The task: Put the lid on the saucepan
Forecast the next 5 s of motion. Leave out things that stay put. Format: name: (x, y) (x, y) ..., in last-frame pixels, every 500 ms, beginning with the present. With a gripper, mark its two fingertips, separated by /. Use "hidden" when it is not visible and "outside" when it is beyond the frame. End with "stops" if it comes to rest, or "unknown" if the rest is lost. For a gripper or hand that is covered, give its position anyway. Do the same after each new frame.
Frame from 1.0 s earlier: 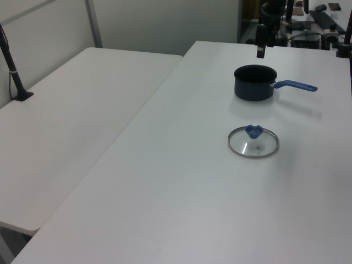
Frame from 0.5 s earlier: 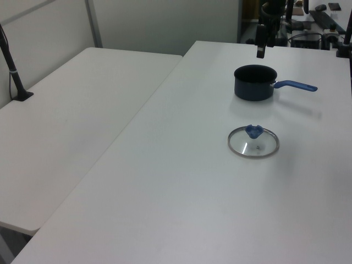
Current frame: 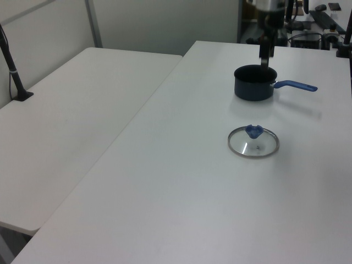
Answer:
glass lid with blue knob: (254, 141) (254, 141) (254, 141) (253, 139) (249, 118) (250, 84) (253, 67) (254, 69) (255, 71) stops
gripper: (269, 58)/(264, 70) (258, 96)/(255, 110) (256, 120)/(257, 135) (254, 128)/(256, 141) (254, 123)/(254, 132) (252, 67)/(250, 74) (260, 60)/(258, 66) (257, 60)/(255, 66) (259, 62)/(257, 69) (259, 58)/(255, 68) (250, 52)/(239, 63)

